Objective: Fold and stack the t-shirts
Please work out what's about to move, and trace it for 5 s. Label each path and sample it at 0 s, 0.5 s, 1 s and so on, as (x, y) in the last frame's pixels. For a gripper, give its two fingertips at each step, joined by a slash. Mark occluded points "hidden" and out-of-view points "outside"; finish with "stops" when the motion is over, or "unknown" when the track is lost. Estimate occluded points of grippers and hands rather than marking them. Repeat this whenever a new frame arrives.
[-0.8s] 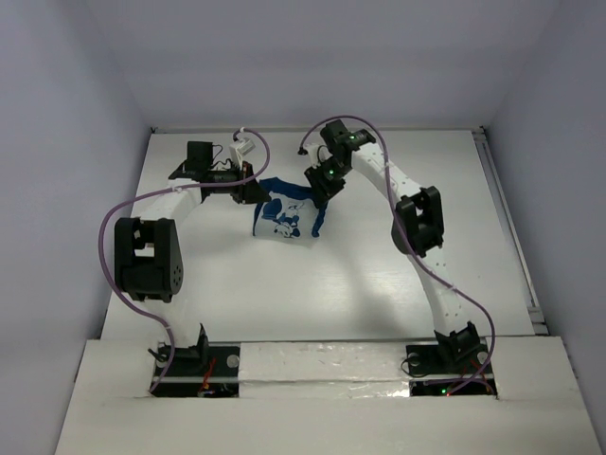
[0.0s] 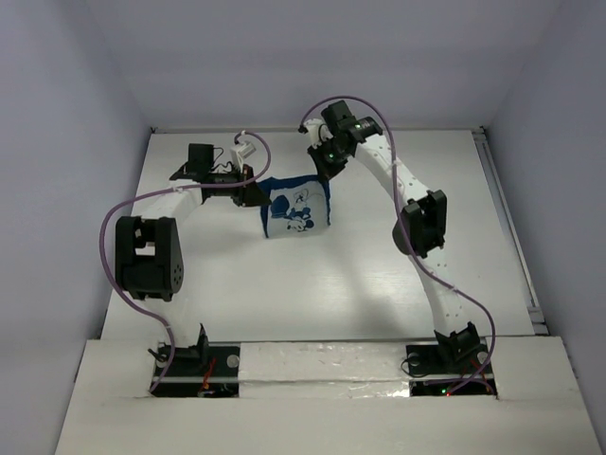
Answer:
left gripper: (272, 201)/(270, 204) (272, 201)/(270, 204) (286, 201)/(284, 205) (299, 200)/(298, 204) (311, 200)/(308, 204) (314, 203)/(309, 208) (282, 181)/(269, 190) (253, 177)/(235, 192) (230, 198)/(211, 219) (216, 211)/(201, 230) (214, 217)/(200, 239)
right gripper: (326, 179)/(329, 179) (314, 186)/(318, 187) (318, 190)/(322, 191) (325, 186)/(330, 187) (337, 170)/(343, 172) (337, 182)/(347, 185) (352, 183)/(363, 188) (367, 187)/(379, 194) (386, 195)/(399, 204) (415, 200)/(425, 219) (422, 202)/(432, 223)

